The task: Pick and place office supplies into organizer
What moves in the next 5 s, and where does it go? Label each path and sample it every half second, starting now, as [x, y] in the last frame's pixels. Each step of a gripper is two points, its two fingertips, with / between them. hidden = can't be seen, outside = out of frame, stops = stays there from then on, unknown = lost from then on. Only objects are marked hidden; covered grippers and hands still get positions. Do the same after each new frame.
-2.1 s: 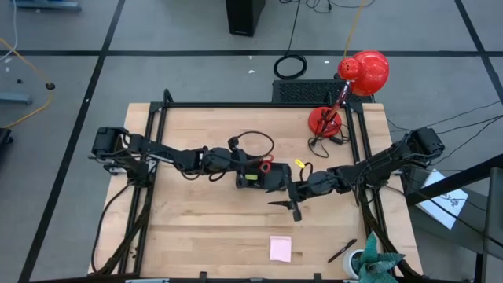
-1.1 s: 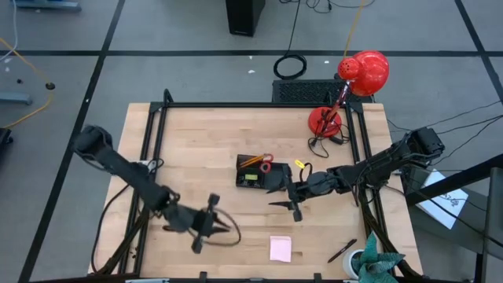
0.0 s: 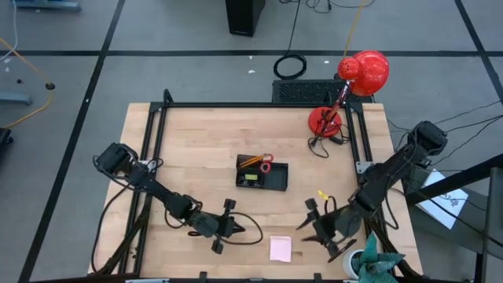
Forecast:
black pen: [342, 251] hidden hidden hidden hidden hidden hidden [274, 221] [270, 224] [265, 226] [261, 222]
robot's left gripper: [245, 231]/[245, 231] [245, 231]/[245, 232] [245, 231]/[245, 232] [245, 230]/[245, 232] [245, 230]/[245, 232] [245, 230]/[245, 232] [246, 227]/[245, 229] [251, 215]/[251, 217] [256, 216]/[255, 226] [259, 218]/[258, 230] [265, 214]/[264, 226]
robot's right gripper: [300, 240]/[296, 230] [322, 261]/[318, 252] [335, 268]/[331, 259] [335, 259]/[331, 251] [327, 251]/[326, 250] [306, 234]/[305, 233] [291, 217]/[290, 216] [273, 220]/[273, 219] [266, 224]/[266, 223] [263, 223]/[263, 222] [259, 224]/[258, 222]

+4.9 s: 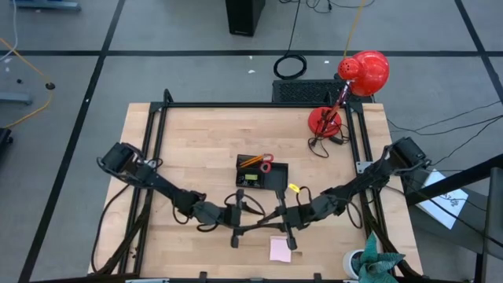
black pen: [261, 222] [260, 220] [259, 219] [259, 219] hidden hidden hidden [299, 211] [299, 211] hidden [291, 208]
robot's left gripper: [264, 215]/[263, 227] [266, 213]/[265, 224] [265, 218]/[265, 220] [264, 220]/[264, 220] [263, 221]/[263, 221] [259, 220]/[259, 222] [255, 224]/[255, 225] stops
robot's right gripper: [259, 224]/[258, 222] [258, 222]/[258, 221] [257, 220]/[257, 219] [257, 222]/[257, 219] [257, 221]/[256, 212] [272, 207]/[274, 198] [295, 207]/[299, 200] [296, 202]/[302, 196] [305, 206]/[310, 200] [309, 208]/[309, 208] [295, 215]/[295, 215]

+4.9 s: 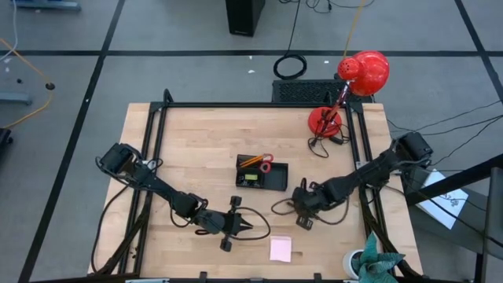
black pen: [294, 206] [277, 218] [275, 220] [272, 221] [269, 216] [267, 215] [266, 215] [263, 201] [260, 182] [257, 163] [256, 161]
robot's left gripper: [253, 227]/[253, 228] [257, 230]/[257, 231] [255, 221]/[256, 222] [260, 217]/[260, 228] [266, 214]/[265, 230] [269, 215]/[268, 225] [269, 218]/[269, 220] [269, 215]/[269, 217] [259, 193]/[259, 195] [254, 157]/[255, 159] [254, 158]/[255, 160]
robot's right gripper: [301, 212]/[301, 211] [280, 221]/[280, 220] [273, 221]/[273, 220] [271, 223]/[270, 222] [269, 221]/[269, 220] [267, 215]/[267, 214] [267, 215]/[267, 214] [268, 218]/[268, 211] [275, 209]/[276, 201] stops

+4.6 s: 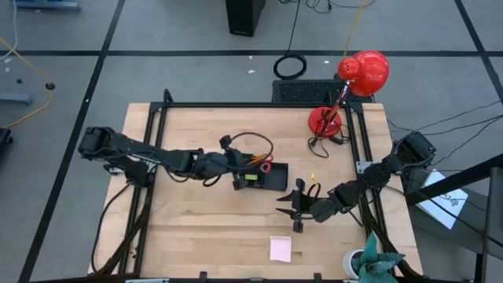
robot's left gripper: [253, 156]/[254, 158] [254, 158]/[255, 160] [254, 160]/[255, 162] [254, 159]/[256, 169] [235, 217]/[234, 221] [241, 241]/[241, 242] [250, 237]/[250, 238] [249, 243]/[249, 243] [252, 247]/[252, 247] [256, 238]/[256, 239] [255, 237]/[255, 238]
robot's right gripper: [276, 209]/[277, 201] [277, 208]/[278, 201] [276, 209]/[277, 201] [276, 209]/[277, 201] [276, 209]/[277, 202] [275, 218]/[274, 211] [277, 219]/[276, 218] [281, 228]/[280, 228] [297, 251]/[297, 251] [295, 269]/[295, 269] [283, 260]/[283, 260]

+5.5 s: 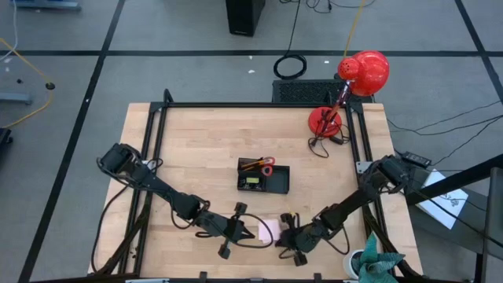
pink sticky note pad: [270, 231] [269, 230] [270, 230] [270, 230] [269, 230] [268, 230] [264, 226] [261, 222] stops
robot's left gripper: [255, 237]/[255, 237] [257, 235]/[257, 235] [263, 225]/[262, 227] [263, 232]/[263, 233] [264, 233]/[264, 233] [265, 231]/[265, 231] [265, 231]/[265, 231] [262, 222]/[262, 223] [264, 221]/[264, 221] [254, 213]/[254, 213] [254, 208]/[254, 208]
robot's right gripper: [275, 248]/[275, 248] [278, 228]/[278, 228] [287, 247]/[285, 243] [286, 245]/[282, 233] [282, 239]/[279, 228] [278, 236]/[275, 226] [277, 233]/[274, 223] [273, 225]/[270, 215] [274, 229]/[270, 219] [274, 223]/[271, 214] [274, 223]/[271, 213]

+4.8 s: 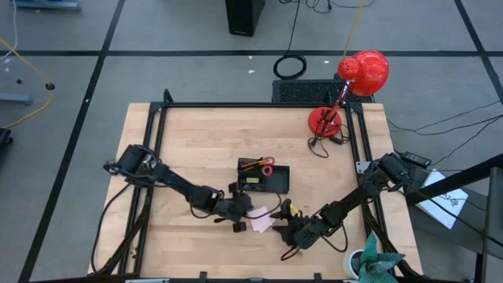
pink sticky note pad: [261, 219] [262, 220] [262, 221] [262, 222] [265, 223] [269, 209] [273, 187] [277, 177] [277, 177] [279, 180] [279, 181]
robot's left gripper: [253, 206]/[254, 207] [258, 212]/[258, 212] [258, 214]/[258, 215] [258, 214]/[258, 214] [258, 212]/[258, 213] [252, 215]/[252, 216] [242, 221]/[242, 222] stops
robot's right gripper: [274, 223]/[271, 214] [273, 223]/[270, 213] [270, 219]/[268, 212] [270, 222]/[270, 220] [272, 222]/[272, 221] [280, 211]/[280, 210] [281, 188]/[281, 187] [286, 178]/[286, 178] [285, 182]/[285, 179] [285, 190]/[285, 181] [279, 191]/[279, 183]

